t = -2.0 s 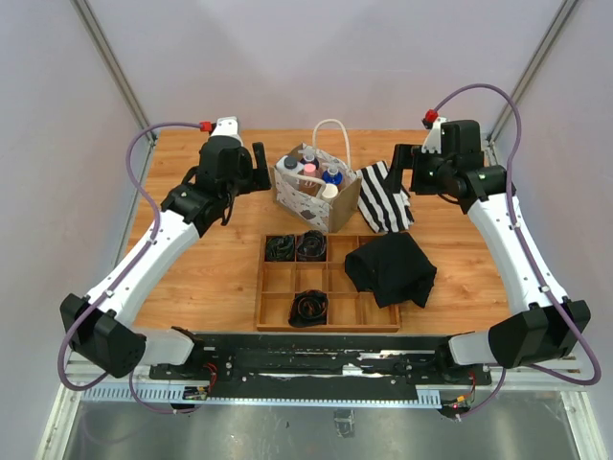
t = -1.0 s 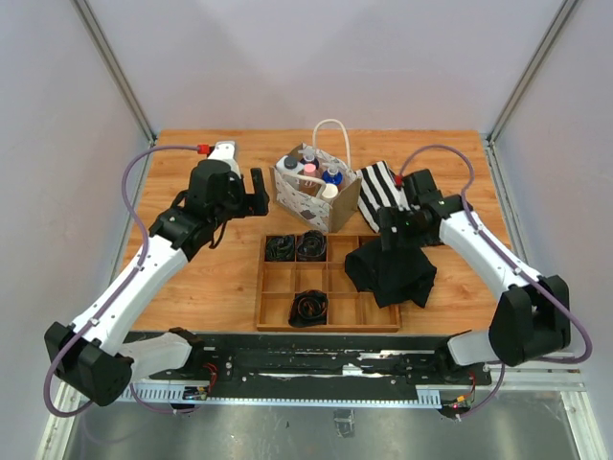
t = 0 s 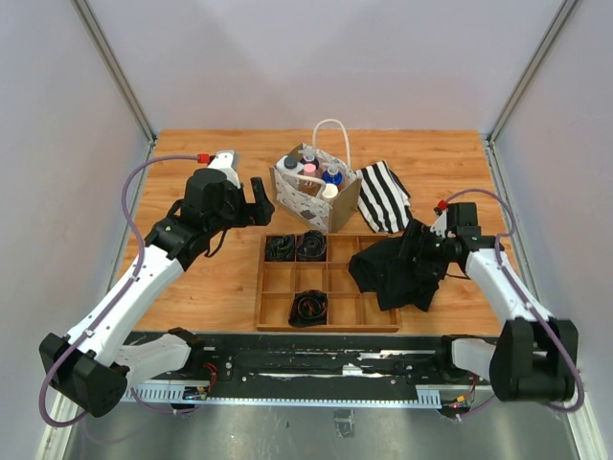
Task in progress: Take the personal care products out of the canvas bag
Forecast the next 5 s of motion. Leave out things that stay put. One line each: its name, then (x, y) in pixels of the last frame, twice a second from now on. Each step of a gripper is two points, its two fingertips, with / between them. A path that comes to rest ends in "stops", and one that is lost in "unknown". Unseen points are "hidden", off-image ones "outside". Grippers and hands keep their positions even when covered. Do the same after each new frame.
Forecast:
black cloth: (397, 272) (430, 272) (468, 275) (474, 275) (494, 285) (500, 286) stops
black and white striped cloth: (384, 198) (384, 198) (384, 198) (384, 198) (384, 198) (383, 198) (408, 201) (473, 209) (479, 212) stops
robot's left gripper: (239, 208)/(273, 207) (236, 208)/(270, 207) (236, 209)/(270, 209) (244, 211)/(277, 210) (242, 212)/(275, 211) (245, 214)/(277, 212) (245, 216)/(277, 214) (242, 217)/(275, 214) (253, 251)/(284, 248) (266, 272)/(297, 270) (274, 276)/(303, 274)
robot's right gripper: (388, 257)/(414, 271) (422, 261)/(449, 281) (473, 258)/(505, 277) (438, 249)/(468, 266) (454, 240)/(489, 250) (370, 195)/(398, 198) (370, 193)/(399, 193) (459, 206)/(489, 217) (401, 194)/(436, 196) (356, 255)/(389, 246) (348, 260)/(380, 248)

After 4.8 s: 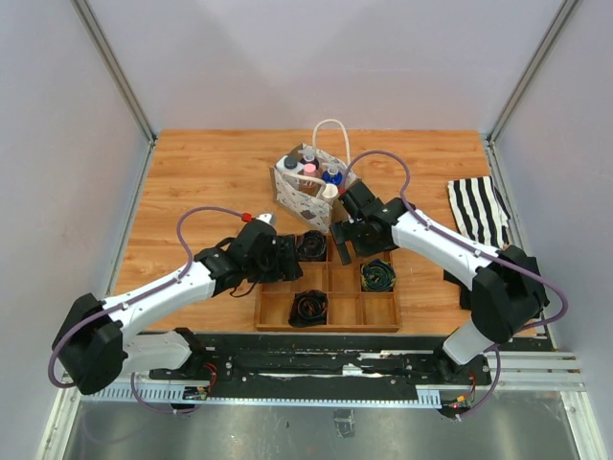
orange pump bottle with blue top: (331, 190) (331, 190) hidden hidden (331, 190) (331, 190) (333, 166) (390, 143) (402, 185) (399, 203) (398, 205)
robot's left gripper: (273, 275)/(302, 272) (268, 284)/(298, 280) (260, 274)/(291, 268) (247, 247)/(280, 242) (244, 246)/(278, 241) (245, 246)/(279, 242) (244, 239)/(278, 236) (244, 216)/(280, 211) (262, 149)/(295, 142) (285, 162)/(315, 160) (280, 161)/(310, 160)
robot's right gripper: (347, 261)/(378, 250) (356, 255)/(389, 243) (350, 231)/(384, 218) (324, 159)/(353, 150) (319, 177)/(336, 171) (324, 180)/(340, 175) (326, 164)/(343, 159) (388, 119)/(408, 117) (395, 177)/(412, 176) (391, 185)/(408, 186) (384, 201)/(415, 202)

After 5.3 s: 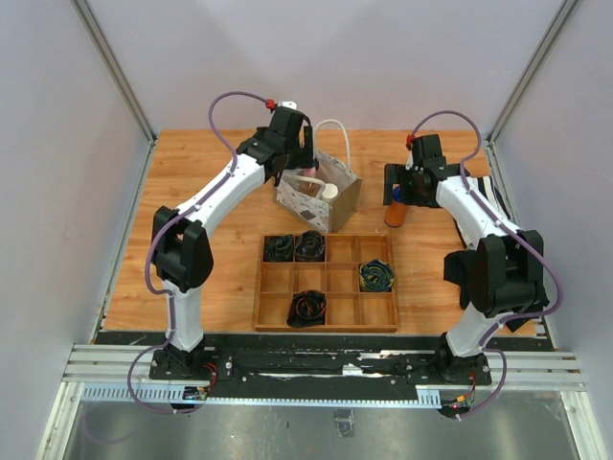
clear bottle with pink cap: (309, 189) (307, 191) (308, 191) (310, 189) (310, 189) (311, 189) (313, 189) (313, 189) (313, 189) (314, 189) (339, 166)
robot's left gripper: (275, 161)/(306, 160) (279, 163)/(304, 164) (277, 162)/(301, 163) (283, 160)/(301, 162) (285, 161)/(295, 161) (266, 112)/(276, 112) (245, 98)/(246, 98) (269, 154)/(271, 154) (266, 148)/(269, 148) (270, 150)/(275, 150) (281, 164)/(293, 165)
robot's right gripper: (386, 202)/(418, 204) (386, 207)/(418, 209) (386, 212)/(418, 213) (390, 211)/(422, 213) (393, 208)/(425, 209) (340, 175)/(371, 162) (321, 192)/(349, 178) (315, 182)/(343, 168) (304, 175)/(318, 167) (306, 175)/(314, 170) (327, 139)/(337, 134)

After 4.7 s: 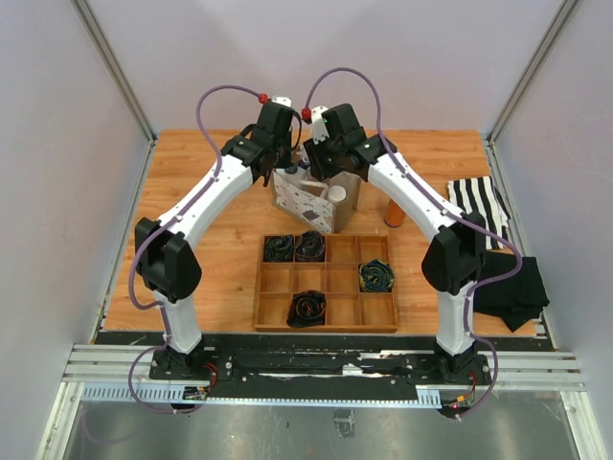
clear bottle with pink cap: (315, 189) (359, 146) (383, 159) (388, 176) (383, 187) stops
white bottle with dark cap: (290, 183) (293, 184) (293, 184) (295, 180) (279, 162) (246, 150) (234, 199) (241, 203) (250, 214) stops
orange pump bottle with navy top: (306, 175) (308, 176) (308, 176) (308, 176) (308, 176) (308, 176) (308, 176) (308, 176) (308, 176) (327, 135) (401, 128)
robot's left gripper: (278, 158)/(285, 158) (281, 164)/(294, 165) (283, 167)/(300, 168) (286, 167)/(298, 168) (280, 122)/(294, 123) (232, 108)/(247, 107) (229, 171)/(242, 170) (226, 180)/(239, 178) (234, 195)/(246, 192) (224, 174)/(257, 167) (269, 127)/(300, 126)
robot's right gripper: (313, 172)/(322, 167) (356, 119)/(367, 115) (390, 132)/(401, 129) (390, 146)/(400, 144) (383, 159)/(393, 157) (361, 153)/(392, 145) (304, 159)/(327, 145) (302, 178)/(323, 168) (296, 176)/(311, 169) (314, 136)/(333, 128) (397, 111)/(418, 108)

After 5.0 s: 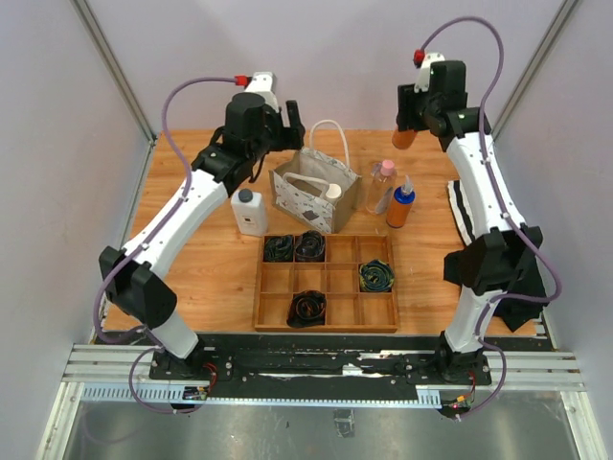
orange pump bottle with navy top: (406, 128) (407, 166) (406, 179) (405, 184) stops
pale green bottle with white cap: (331, 203) hidden hidden (331, 203) hidden hidden hidden hidden hidden (307, 177) hidden
robot's left gripper: (275, 130)/(305, 130) (320, 187)/(344, 198) (314, 185)/(339, 196) (324, 161)/(349, 169) (318, 177)/(342, 185) (317, 179)/(342, 188) (318, 188)/(339, 196) (316, 187)/(339, 195) (317, 189)/(332, 195) (299, 159)/(316, 164) (241, 107)/(262, 108)
robot's right gripper: (398, 119)/(418, 116) (400, 161)/(419, 159) (399, 176)/(417, 174) (398, 175)/(416, 174) (400, 175)/(418, 174) (395, 175)/(421, 175) (393, 175)/(423, 175) (395, 175)/(425, 175) (399, 169)/(430, 169) (394, 160)/(427, 156) (354, 168)/(386, 155)

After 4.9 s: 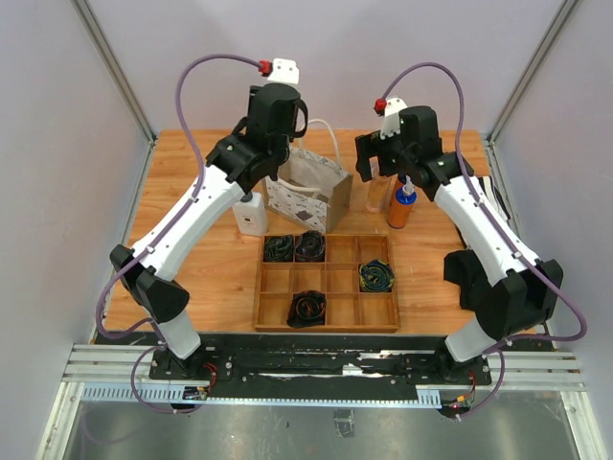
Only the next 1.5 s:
robot's left gripper: (259, 114)/(280, 116) (204, 143)/(222, 139) (220, 172)/(236, 168) (222, 186)/(244, 179)
robot's right gripper: (357, 166)/(389, 154) (332, 175)/(362, 158) (328, 195)/(357, 177) (334, 191)/(366, 176)

